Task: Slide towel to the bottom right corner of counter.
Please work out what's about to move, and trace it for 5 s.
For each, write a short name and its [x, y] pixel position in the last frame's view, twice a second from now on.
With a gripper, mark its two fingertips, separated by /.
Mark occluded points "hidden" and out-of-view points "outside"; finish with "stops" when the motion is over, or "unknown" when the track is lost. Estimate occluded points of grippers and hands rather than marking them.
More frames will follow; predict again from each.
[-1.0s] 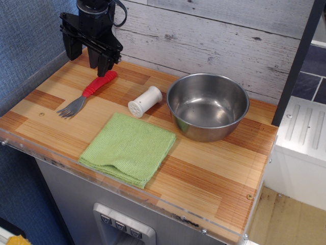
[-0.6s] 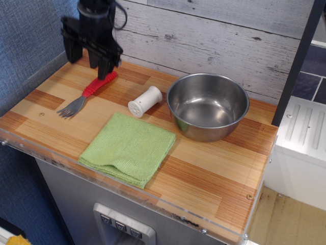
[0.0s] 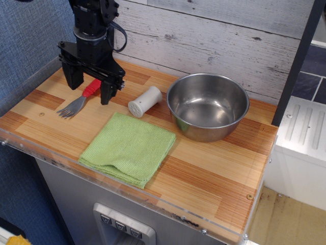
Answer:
green folded towel: [128, 149] [128, 149] [128, 149] [128, 149] [129, 149] [130, 149] [152, 162] [196, 182] [215, 191] [209, 188] [207, 187]
black robot gripper: [74, 89]/[104, 105] [92, 106]/[122, 124] [102, 134]/[131, 156] [107, 140]/[133, 162] [106, 148]/[134, 164] [107, 148]/[136, 165] [129, 158]/[157, 178] [170, 176]/[202, 200] [193, 184]/[224, 211] [171, 162]/[203, 187] [160, 136]/[195, 157]

